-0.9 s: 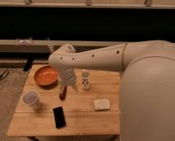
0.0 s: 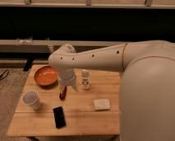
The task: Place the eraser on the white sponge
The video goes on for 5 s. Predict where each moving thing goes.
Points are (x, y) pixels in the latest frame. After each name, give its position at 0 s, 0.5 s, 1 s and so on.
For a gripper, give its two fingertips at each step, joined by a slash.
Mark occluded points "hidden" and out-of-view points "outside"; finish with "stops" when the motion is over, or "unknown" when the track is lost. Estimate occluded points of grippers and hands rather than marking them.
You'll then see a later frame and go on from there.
robot's right gripper: (62, 92)/(79, 91) (62, 92)/(79, 91) (62, 92)/(79, 91) (62, 92)/(79, 91) (62, 93)/(79, 91) (53, 103)/(71, 101) (43, 117)/(60, 112) (47, 116)/(63, 110) (50, 115)/(65, 109) (50, 117)/(64, 112) (56, 115)/(61, 113)

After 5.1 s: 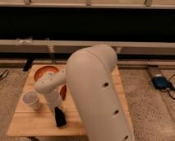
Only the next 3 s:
black eraser: (60, 117) (65, 108) (84, 101) (95, 100) (98, 103) (103, 103) (103, 104)
robot's right gripper: (57, 114)/(62, 113) (62, 105)/(67, 104) (81, 98)/(86, 98) (93, 97)/(98, 97) (92, 99)/(106, 101) (95, 98)/(113, 101) (93, 99)/(112, 102)

